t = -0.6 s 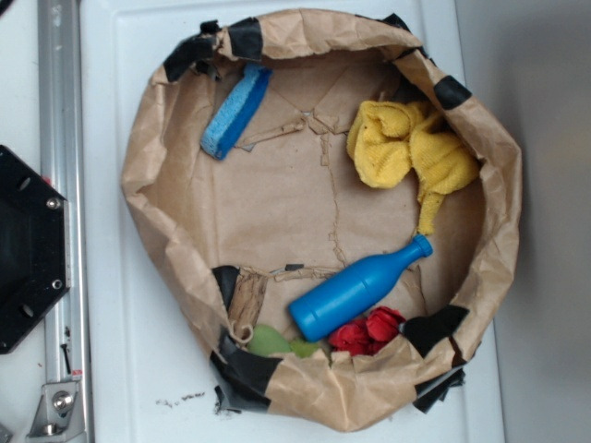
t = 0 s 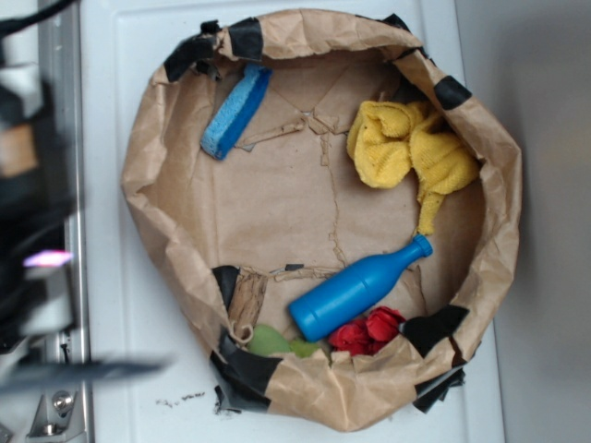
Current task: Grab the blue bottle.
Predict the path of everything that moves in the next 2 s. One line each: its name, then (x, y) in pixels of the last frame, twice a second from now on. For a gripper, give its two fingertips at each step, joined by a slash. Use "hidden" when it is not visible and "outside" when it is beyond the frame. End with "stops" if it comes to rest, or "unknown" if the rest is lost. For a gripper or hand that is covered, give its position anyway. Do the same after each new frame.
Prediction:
blue bottle: (356, 289) (356, 289) (356, 289) hidden (373, 194)
red crumpled paper: (367, 332) (371, 335) (380, 339) (391, 339) (383, 332)
robot's right gripper: (17, 127)/(35, 276) (269, 81)/(309, 179) (334, 199)/(359, 283) (351, 234)/(366, 298) (344, 158)/(356, 228)

